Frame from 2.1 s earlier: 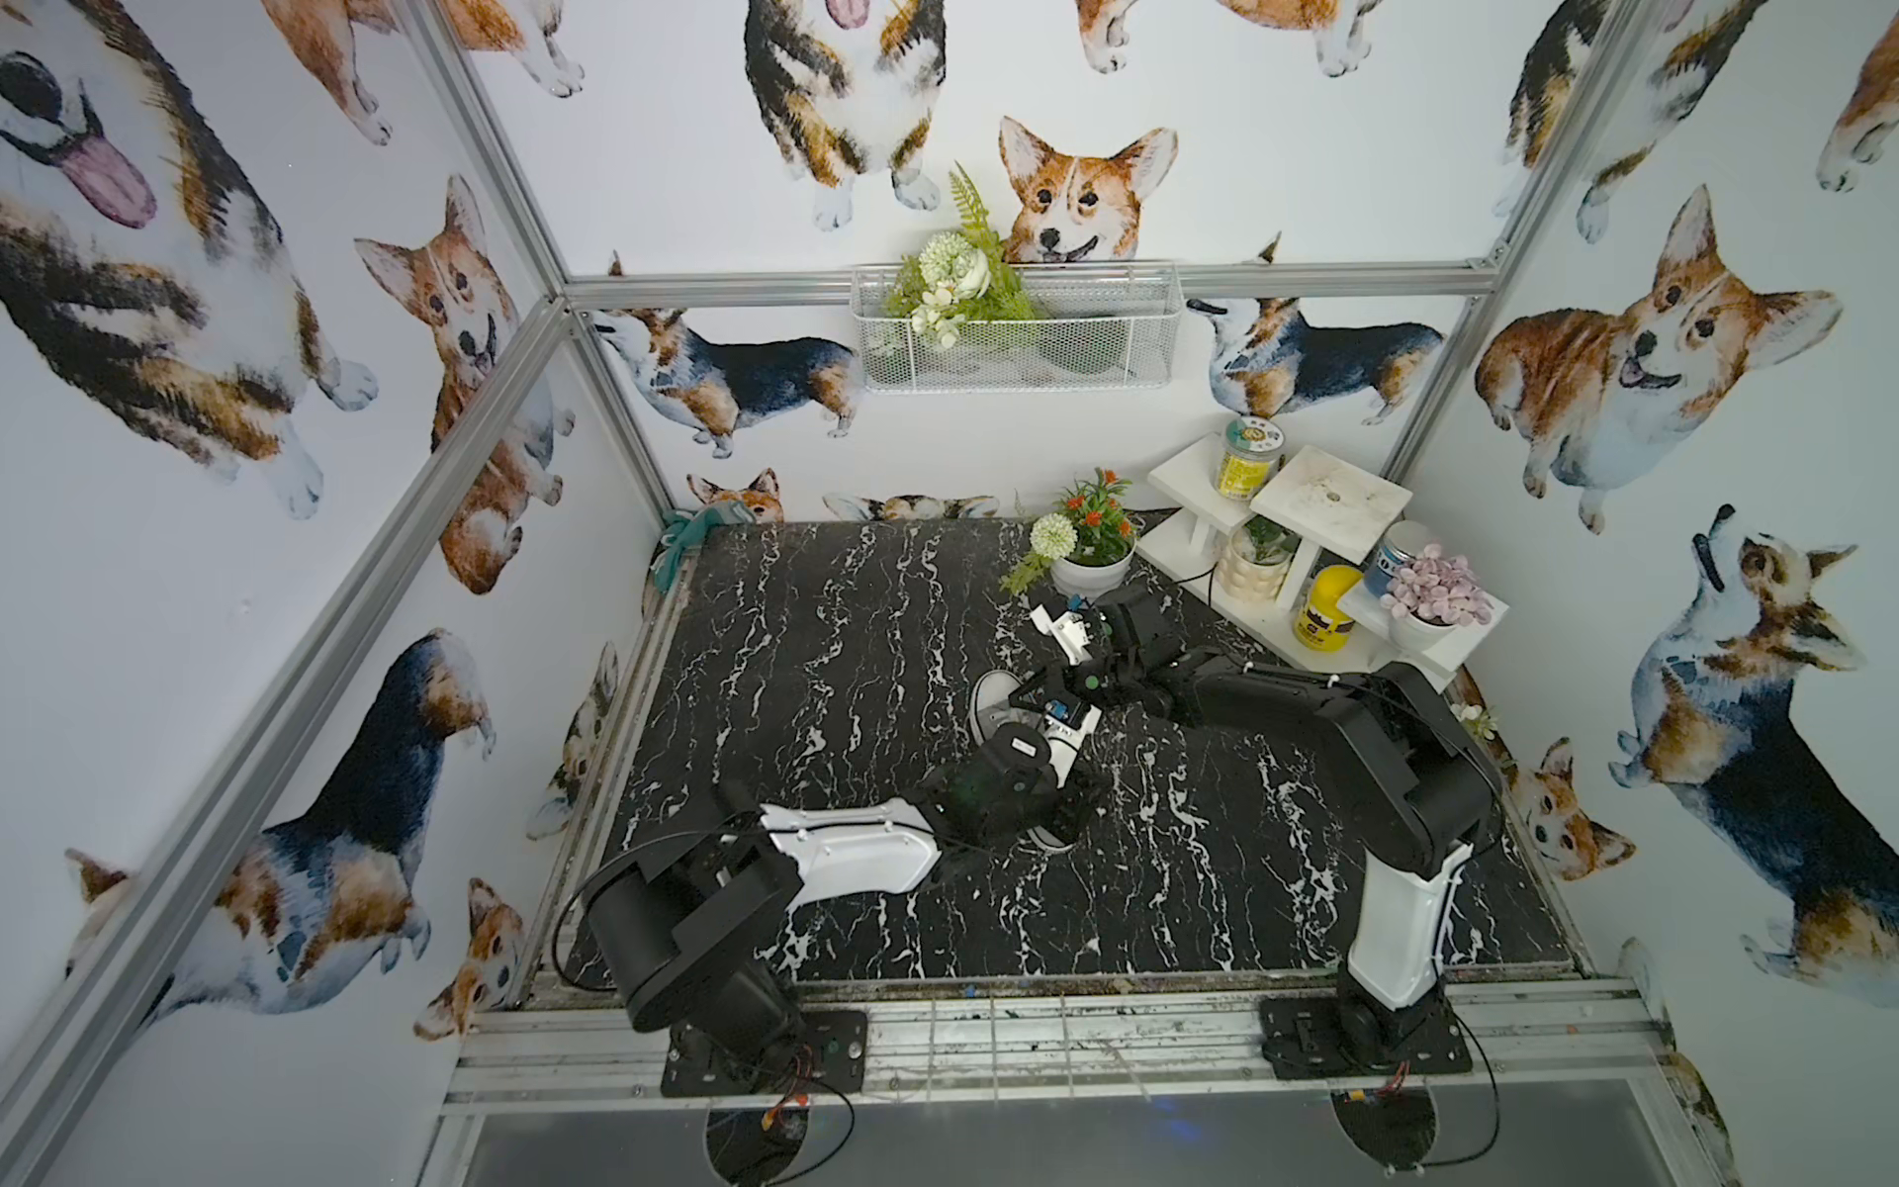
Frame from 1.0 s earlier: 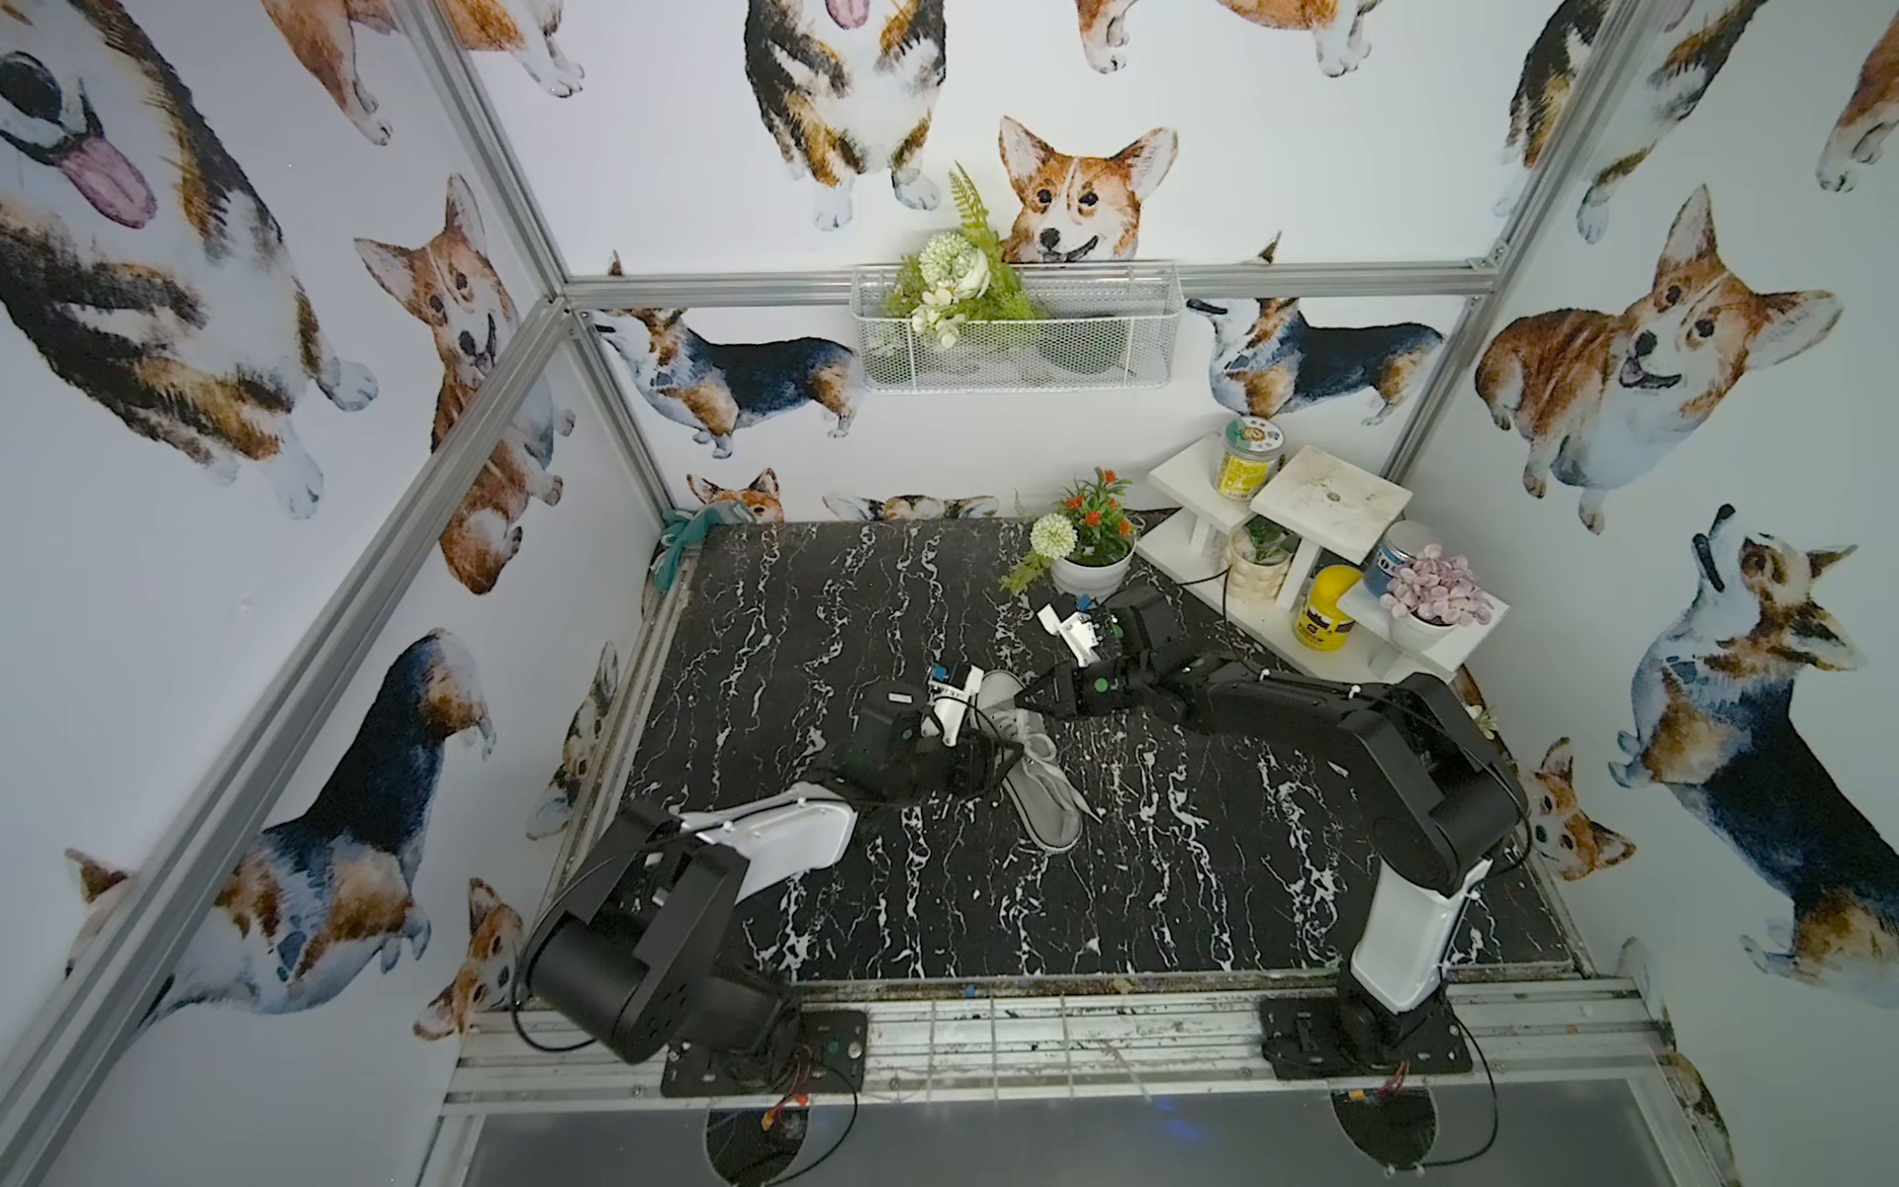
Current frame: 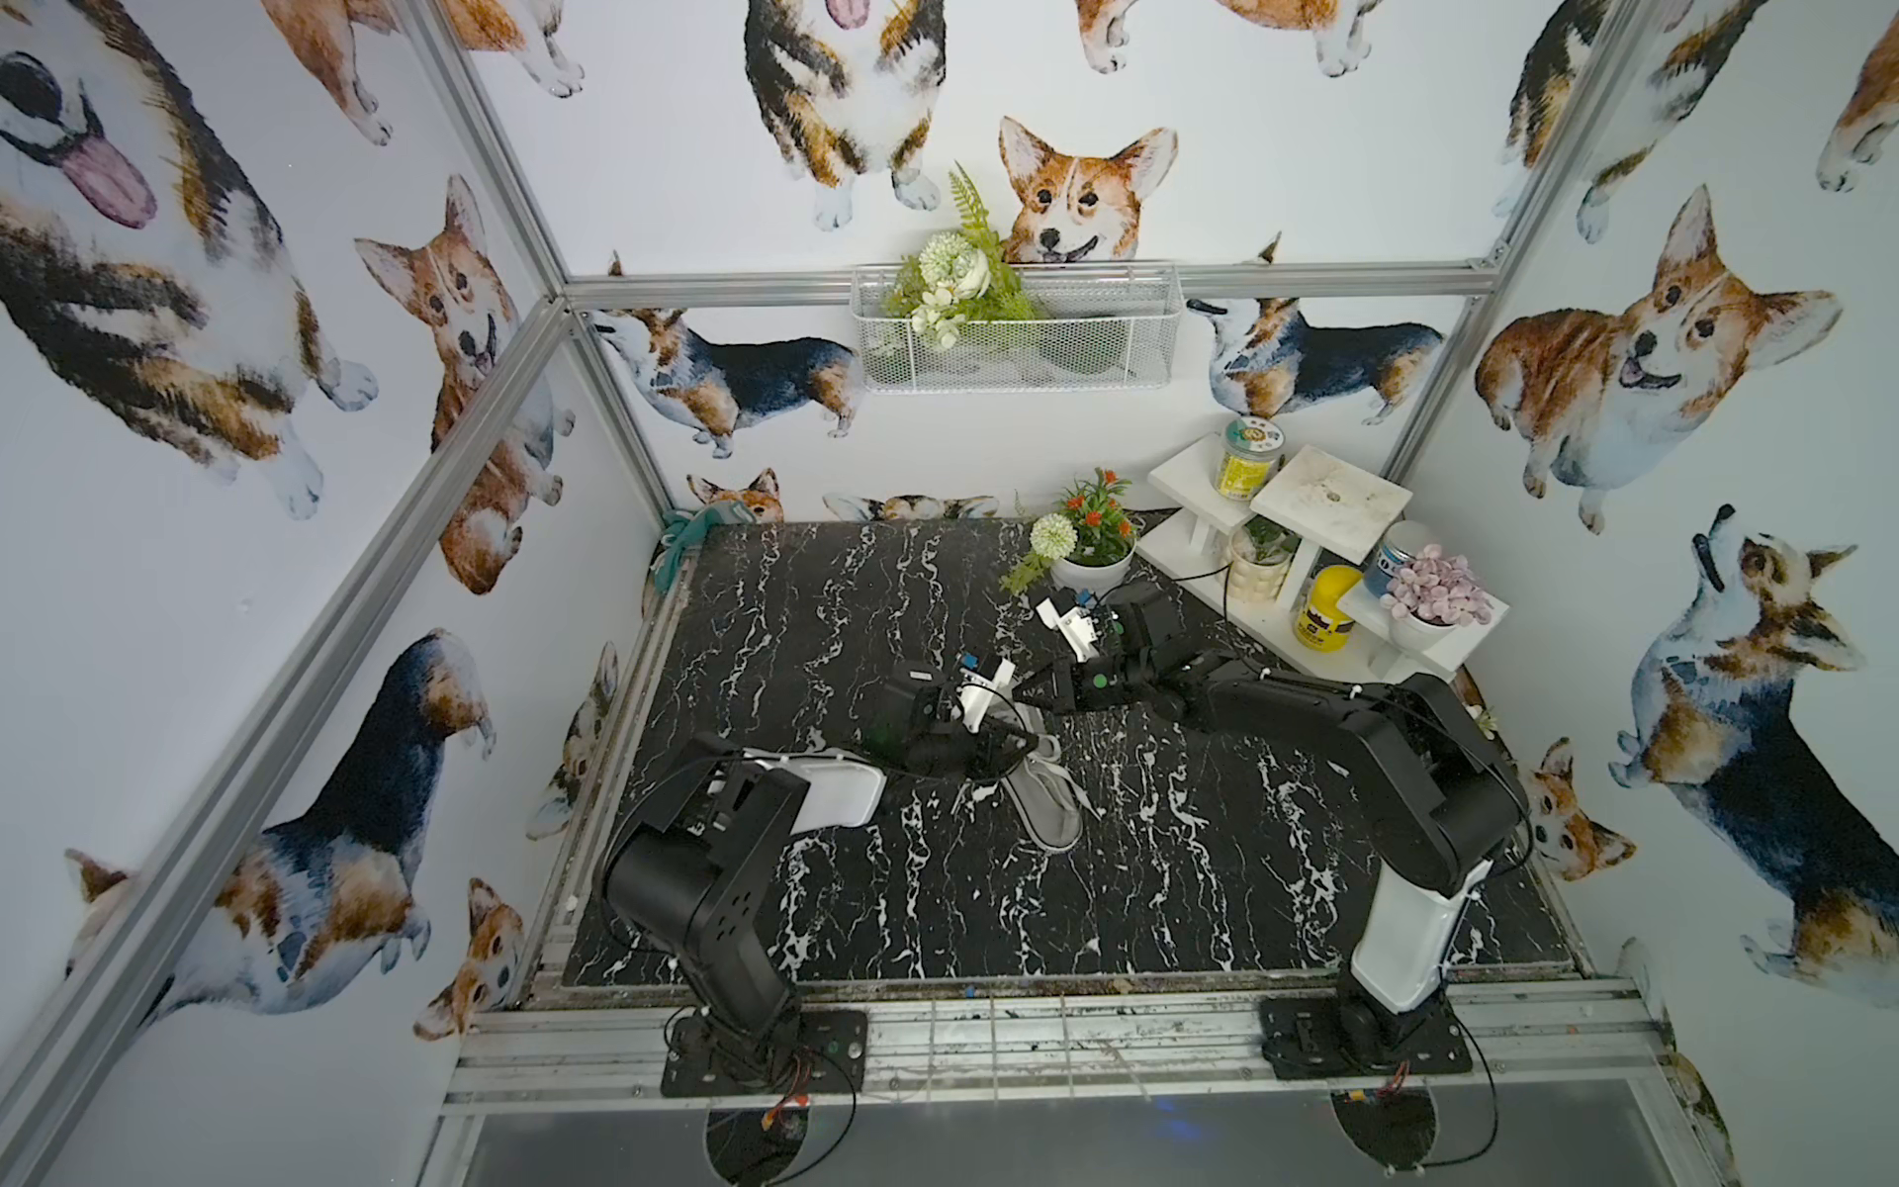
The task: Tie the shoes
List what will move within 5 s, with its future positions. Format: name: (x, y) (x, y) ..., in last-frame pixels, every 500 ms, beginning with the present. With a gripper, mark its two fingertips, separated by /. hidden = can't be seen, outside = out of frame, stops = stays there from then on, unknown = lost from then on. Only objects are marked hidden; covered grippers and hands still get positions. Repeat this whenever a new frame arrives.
right gripper: (1012, 694)/(1018, 703) (1017, 697)/(1023, 706) (1015, 694)/(1021, 703) (1016, 697)/(1022, 706) (1025, 713)/(1033, 725) (1034, 730)/(1044, 743) (1041, 745)/(1054, 760) stops

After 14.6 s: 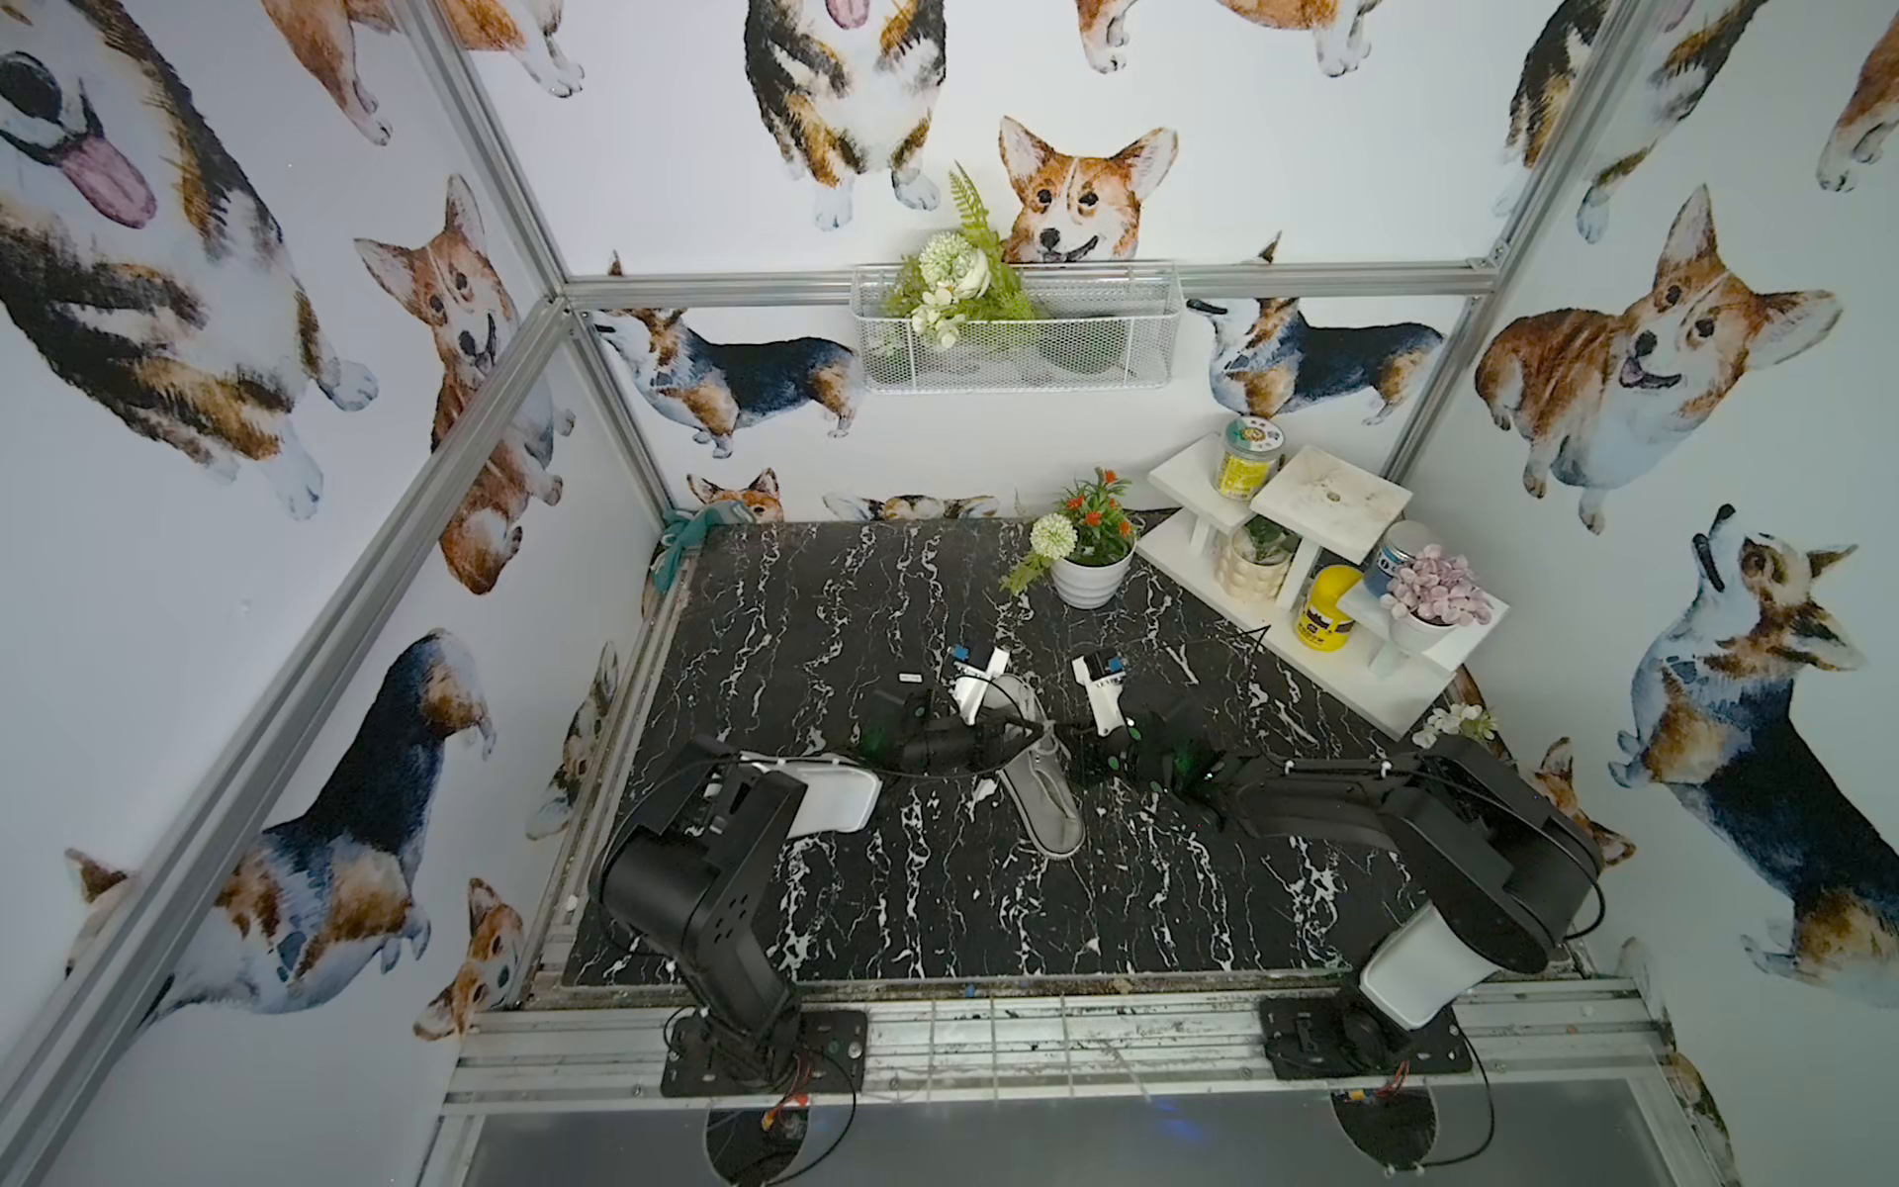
left gripper: (1044, 727)/(1041, 736) (1050, 724)/(1047, 733) (1053, 727)/(1050, 736) (1053, 724)/(1050, 733) (1050, 727)/(1047, 736) (1050, 730)/(1046, 740) (1049, 730)/(1042, 744) (1048, 732)/(1035, 754) (1050, 736)/(1024, 770) (1053, 741)/(1018, 780) (1051, 742)/(1015, 783)

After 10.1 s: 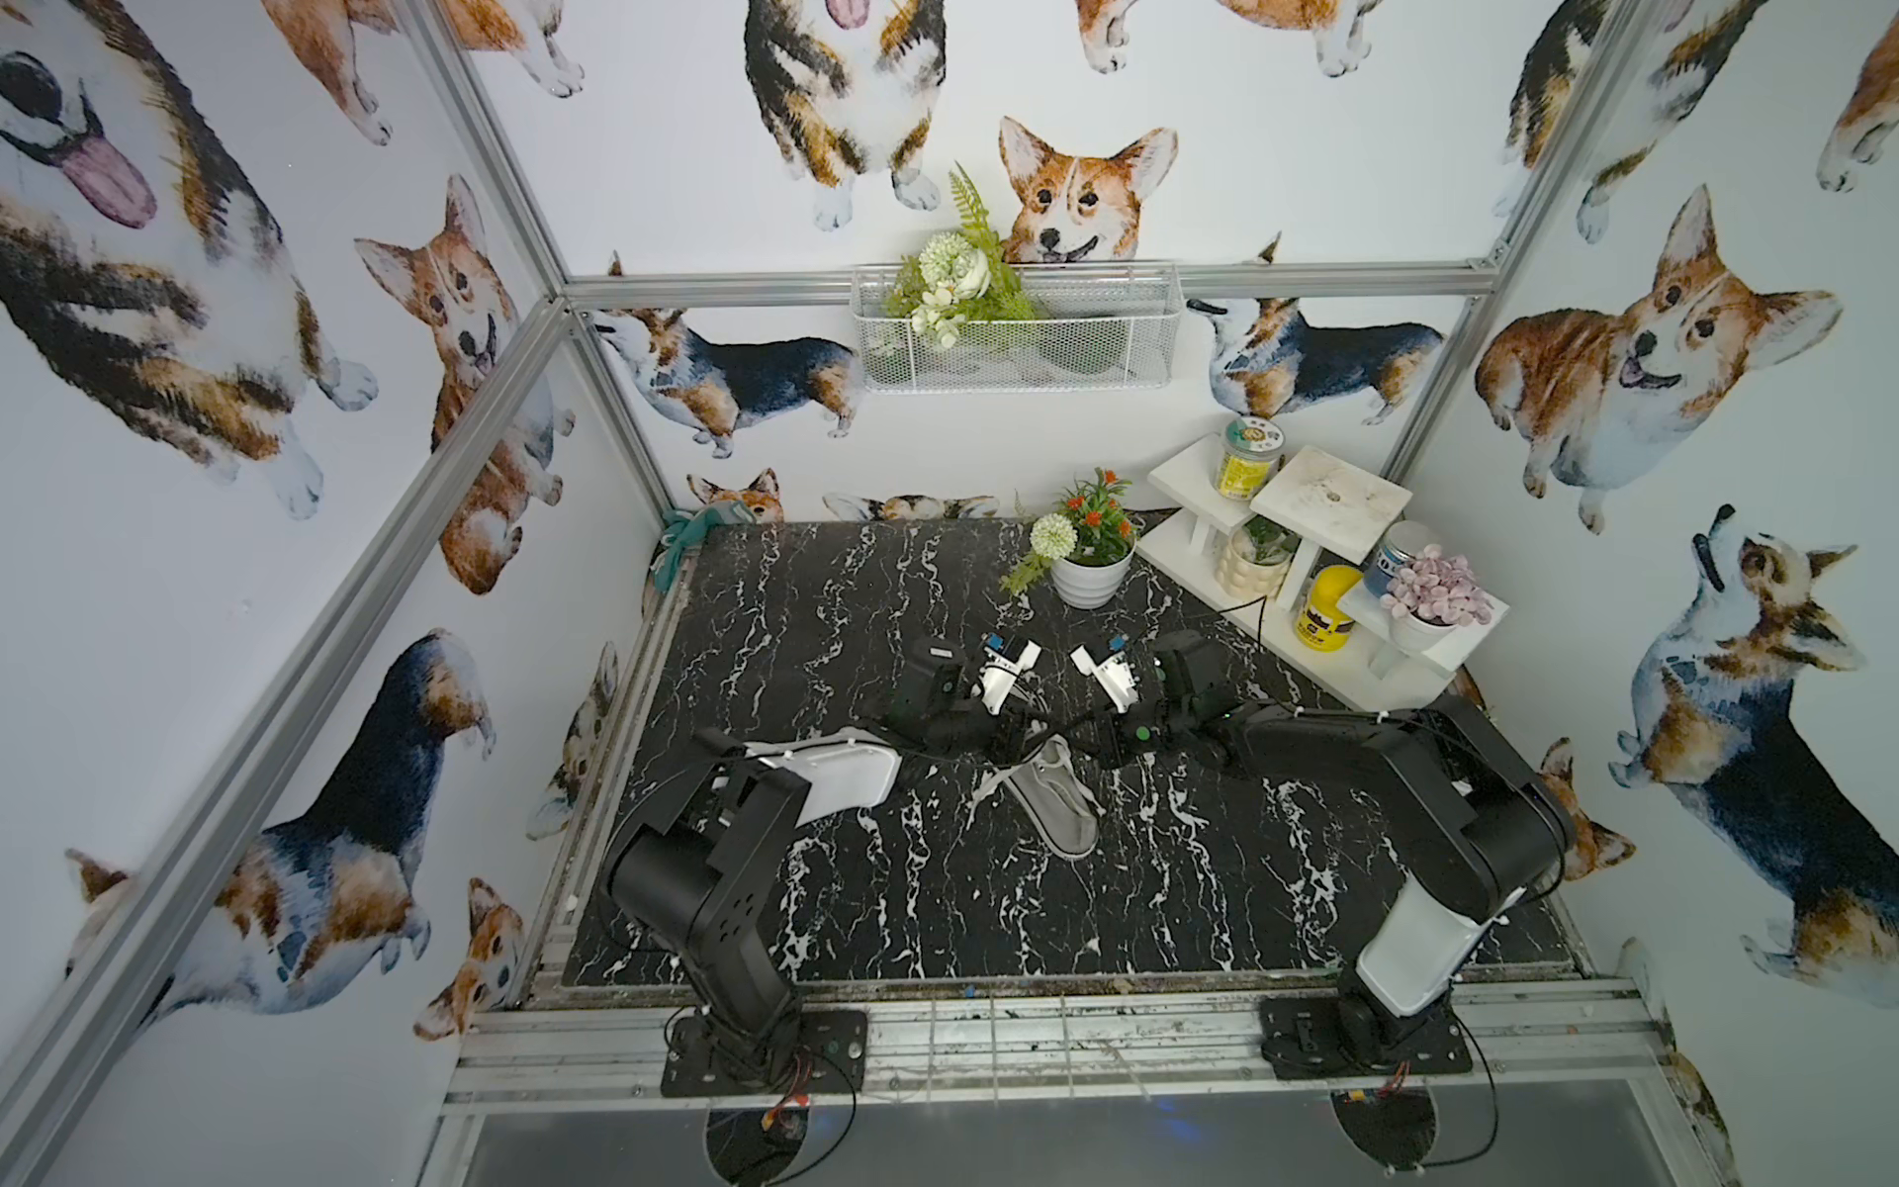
left gripper: (1047, 727)/(1027, 754) (1041, 724)/(1017, 754) (1031, 742)/(1006, 771) stops
right gripper: (1062, 730)/(1074, 745) (1062, 728)/(1074, 743) (1066, 729)/(1076, 742) (1073, 730)/(1082, 742) (1074, 726)/(1083, 736) (1071, 725)/(1080, 734) (1055, 745)/(1064, 754) (1035, 768)/(1047, 780) stops

